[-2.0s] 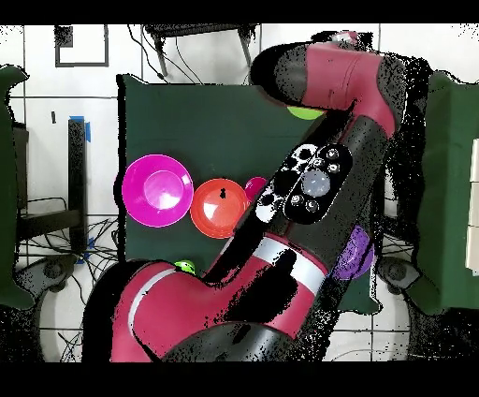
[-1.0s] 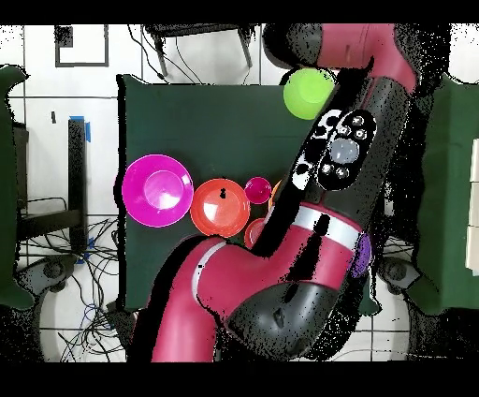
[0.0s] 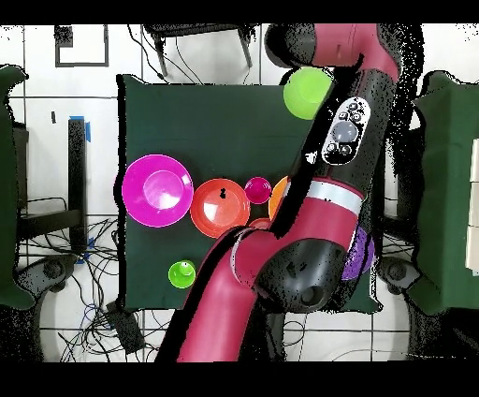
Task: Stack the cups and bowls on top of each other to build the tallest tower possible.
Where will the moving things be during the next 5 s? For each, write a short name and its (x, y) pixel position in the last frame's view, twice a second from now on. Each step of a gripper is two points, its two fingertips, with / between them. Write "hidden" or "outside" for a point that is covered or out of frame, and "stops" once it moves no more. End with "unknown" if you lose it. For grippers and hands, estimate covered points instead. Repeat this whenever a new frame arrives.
gripper: (354, 27)/(354, 27) (350, 23)/(350, 23) (341, 21)/(341, 21) (331, 32)/(331, 32) (328, 47)/(328, 47) (327, 54)/(327, 54) (315, 53)/(315, 53) (303, 48)/(303, 48) (298, 55)/(298, 55) (302, 62)/(302, 62) (313, 69)/(313, 69)

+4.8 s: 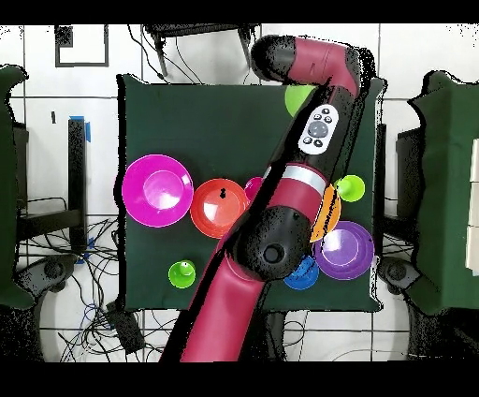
green bowl: (311, 98) (314, 105) (316, 111) (317, 115) stops
gripper: (309, 67)/(309, 67) (317, 74)/(317, 74) (319, 80)/(319, 80) (326, 84)/(326, 84) (357, 81)/(357, 81) (371, 87)/(371, 87) (368, 92)/(368, 92) (364, 87)/(364, 87) (362, 81)/(362, 81) (353, 82)/(353, 82) (337, 78)/(337, 78)

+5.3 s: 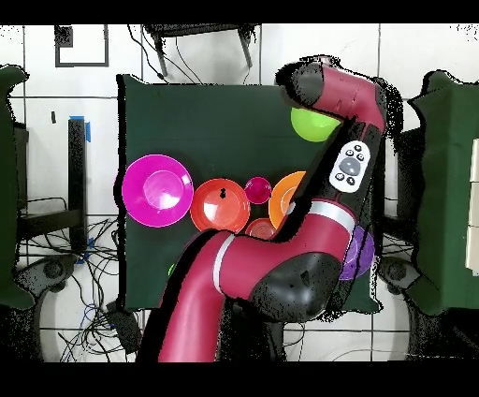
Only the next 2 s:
gripper: (326, 75)/(326, 75) (320, 68)/(320, 68) (327, 67)/(327, 67) (329, 60)/(329, 60) (328, 61)/(328, 61)

